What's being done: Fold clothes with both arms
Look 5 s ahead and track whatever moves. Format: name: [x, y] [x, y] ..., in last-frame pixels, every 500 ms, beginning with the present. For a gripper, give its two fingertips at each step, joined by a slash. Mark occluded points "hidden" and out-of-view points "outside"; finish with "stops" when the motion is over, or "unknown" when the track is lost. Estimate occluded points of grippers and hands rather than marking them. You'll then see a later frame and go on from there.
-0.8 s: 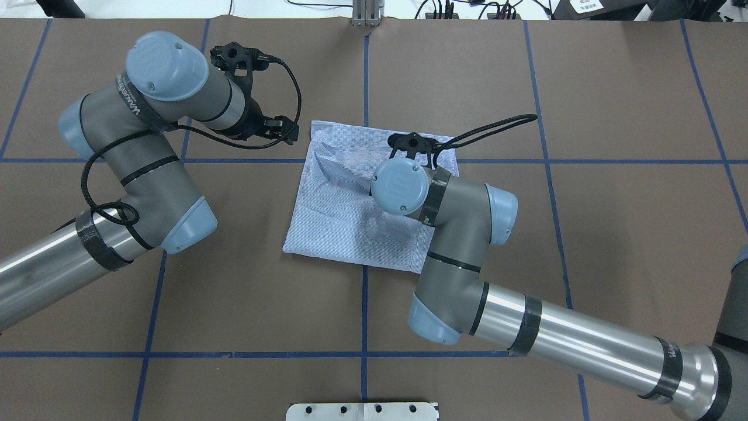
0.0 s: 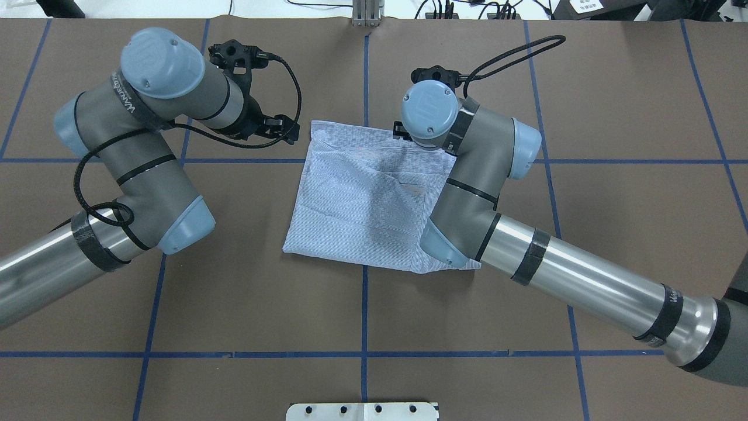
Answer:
robot's left gripper: [246, 136]/[289, 140] [196, 132]/[239, 142] [79, 100]/[124, 121] outside outside outside outside outside outside stops
robot's right gripper: [412, 135]/[453, 138] [456, 125]/[500, 126] [584, 125]/[632, 118] [746, 147]/outside outside outside stops

